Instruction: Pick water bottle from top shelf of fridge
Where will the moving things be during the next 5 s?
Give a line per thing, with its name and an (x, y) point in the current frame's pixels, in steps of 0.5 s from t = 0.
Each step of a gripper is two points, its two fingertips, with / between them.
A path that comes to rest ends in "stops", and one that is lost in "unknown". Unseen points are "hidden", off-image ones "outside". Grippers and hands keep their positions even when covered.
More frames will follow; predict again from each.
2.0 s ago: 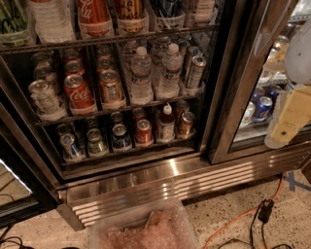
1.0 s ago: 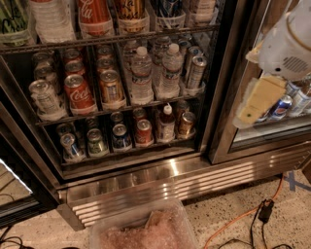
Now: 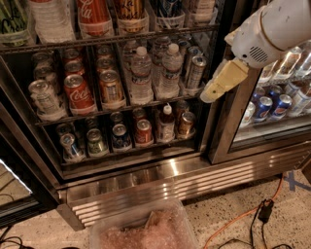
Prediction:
robot gripper with yellow fingers: (205, 99)/(226, 39) (183, 97)/(205, 33) (156, 94)/(177, 29) (147, 94)/(168, 28) (138, 94)/(158, 27) (126, 94)/(145, 27) (108, 94)/(123, 29) (88, 96)/(106, 32) (67, 92)/(93, 26) (52, 89)/(84, 20) (43, 87)/(77, 18)

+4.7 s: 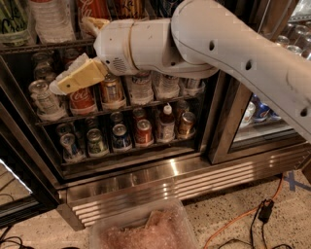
robot gripper with yellow fingers: (52, 89)/(84, 20) (39, 86)/(73, 17) (31, 83)/(67, 15) (27, 79)/(64, 12) (25, 72)/(65, 5) (27, 76)/(71, 10) (29, 79)/(76, 15) (29, 82)/(79, 18) (24, 81)/(76, 18) (20, 81)/(73, 18) (19, 77)/(72, 15)

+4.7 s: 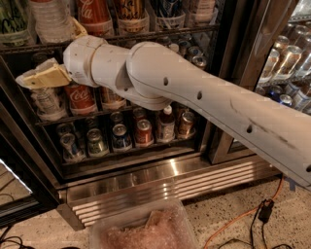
robot gripper with yellow fingers: (18, 81)/(71, 18) (20, 75)/(72, 14) (21, 69)/(72, 9) (21, 63)/(71, 6) (18, 56)/(69, 3) (16, 50)/(66, 1) (18, 40)/(61, 0) (26, 30)/(58, 0) (28, 25)/(55, 0) stops

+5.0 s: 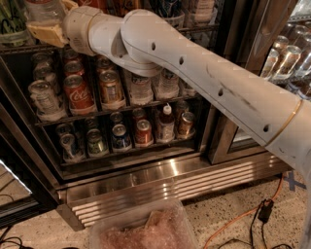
clear plastic water bottle: (46, 16) (43, 15) (41, 14) (39, 13) (38, 12) (37, 11) (35, 10) (34, 9) (33, 8) (32, 7) (26, 7)
robot gripper with yellow fingers: (28, 25)/(55, 0) (26, 23)/(53, 0) (24, 20)/(51, 0) (23, 18)/(49, 0) (21, 16)/(48, 0) (19, 13)/(46, 0) (17, 11)/(44, 0) (15, 9)/(42, 0) (14, 7)/(41, 0) (12, 5)/(39, 0) (5, 7)/(31, 0)

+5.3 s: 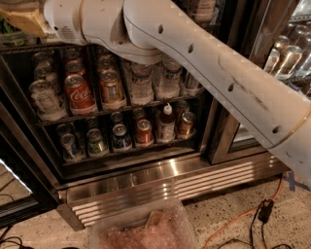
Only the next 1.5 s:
clear plastic water bottle: (20, 8) (21, 14) (30, 23) (49, 31)
robot gripper with yellow fingers: (0, 10)/(25, 0) (3, 27)/(29, 0) (18, 44)/(43, 9) (49, 57)/(70, 25)

